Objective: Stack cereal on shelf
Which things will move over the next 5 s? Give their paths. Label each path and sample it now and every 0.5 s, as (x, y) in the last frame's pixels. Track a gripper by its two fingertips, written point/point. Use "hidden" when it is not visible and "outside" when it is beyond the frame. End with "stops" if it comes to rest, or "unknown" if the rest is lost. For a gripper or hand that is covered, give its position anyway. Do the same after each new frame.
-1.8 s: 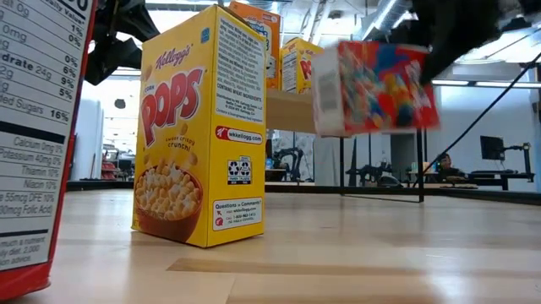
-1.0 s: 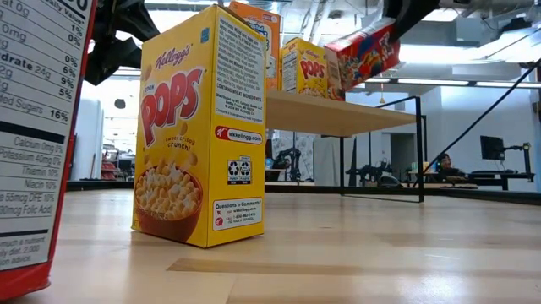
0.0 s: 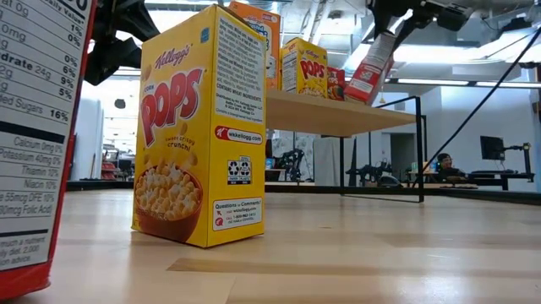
red Froot Loops box: (370, 69) (366, 72) (361, 74) (361, 74) (359, 74) (359, 74) (361, 74) (361, 74) (358, 75) (348, 76) (348, 77)
robot's left gripper: (173, 67)/(178, 55) (173, 67)/(178, 54) (173, 67)/(178, 54) (173, 67)/(178, 54) (173, 67)/(178, 54) (174, 66)/(179, 54) (182, 51)/(186, 37) (177, 33)/(180, 17) (174, 26)/(176, 11) stops
robot's right gripper: (390, 53)/(376, 46) (400, 59)/(377, 49) (396, 50)/(376, 38) (387, 35)/(374, 21) outside outside outside (398, 32)/(399, 33) (373, 62)/(373, 63) (347, 76)/(348, 77) (351, 64)/(351, 64)

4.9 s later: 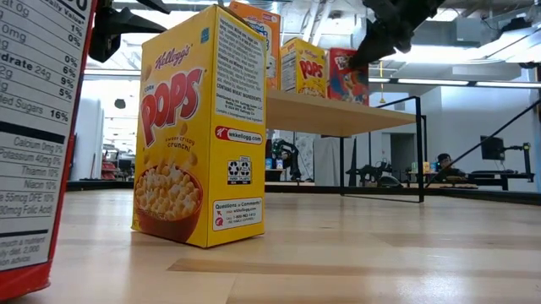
robot's left gripper: (173, 29)/(175, 13) (173, 29)/(175, 13) (172, 29)/(175, 14) (172, 29)/(175, 14) (172, 29)/(175, 14) (172, 29)/(175, 14) (172, 29)/(175, 14) (165, 13)/outside outside outside outside
robot's right gripper: (349, 65)/(349, 65) (352, 68)/(353, 69) (351, 66)/(351, 66) (355, 70)/(356, 70) (358, 77)/(358, 77) (355, 72)/(356, 72) (355, 76)/(356, 77) (349, 19)/(348, 21) outside outside outside/(265, 28)

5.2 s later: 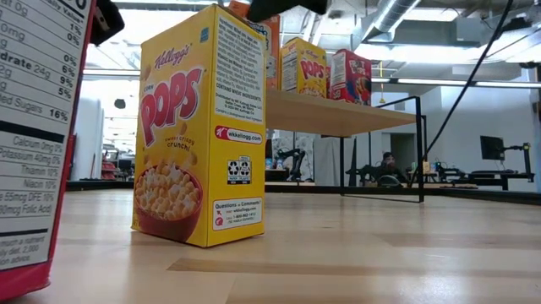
robot's left gripper: outside (137, 3)/outside (136, 5)/outside (140, 2)/outside (142, 17)/outside (139, 22)/outside (137, 29)/outside (134, 34)/outside (133, 38)/outside stops
robot's right gripper: outside/(253, 24) outside/(259, 39) outside/(228, 16) outside/(256, 21) outside/(247, 18) outside/(246, 48) (195, 14)/(243, 73) (177, 14)/(235, 76) (172, 46)/(236, 99) (199, 62)/(239, 100) (216, 74)/(250, 105)

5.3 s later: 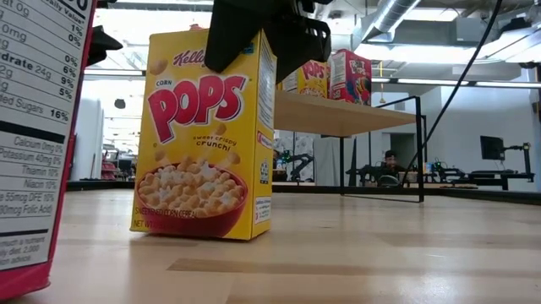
yellow Corn Pops box: (206, 134) (233, 76) (268, 24) (325, 2) (333, 5) (338, 23) (332, 46) (328, 58) (324, 59) (325, 65) (325, 65)
robot's left gripper: (129, 46)/outside (129, 47)/outside (129, 47)/outside (131, 46)/outside (139, 52)/(134, 6) (148, 58)/(151, 20) (150, 60)/(155, 23) stops
robot's right gripper: (218, 75)/(249, 105) (224, 54)/(239, 74) outside/(271, 5) outside outside outside (346, 21)/(334, 25) (342, 28)/(330, 34) (336, 41)/(322, 45) (339, 49)/(321, 53) (337, 35)/(319, 39)

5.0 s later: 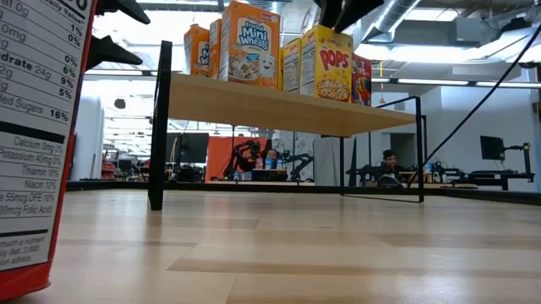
robot's right gripper: (337, 35)/(319, 39) (333, 19)/(326, 21) (327, 41)/(326, 42) (321, 42)/(321, 42) (320, 44)/(320, 45) (319, 49)/(319, 49) (319, 49)/(319, 50) (323, 51)/(322, 52) (320, 54)/(320, 54) (317, 55)/(317, 55) (346, 47)/(346, 48)

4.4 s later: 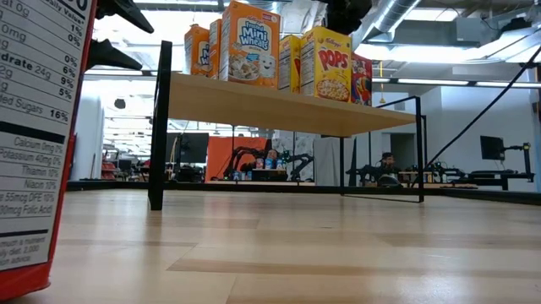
red Froot Loops box: (20, 122) (20, 122) (20, 122) (20, 122) (20, 122) (20, 122) (20, 122) (20, 122) (20, 122) (29, 122) (70, 122)
robot's left gripper: (149, 64)/(159, 31) (149, 65)/(159, 31) (150, 64)/(159, 32) (150, 64)/(159, 31) (146, 59)/(150, 19) (138, 54)/(134, 9) (140, 55)/(139, 11) (102, 39)/outside (5, 2)/outside outside outside
robot's right gripper: (316, 56)/(316, 56) (339, 44)/(338, 45) (337, 45)/(336, 46) (328, 37)/(328, 37) outside outside outside outside outside outside outside

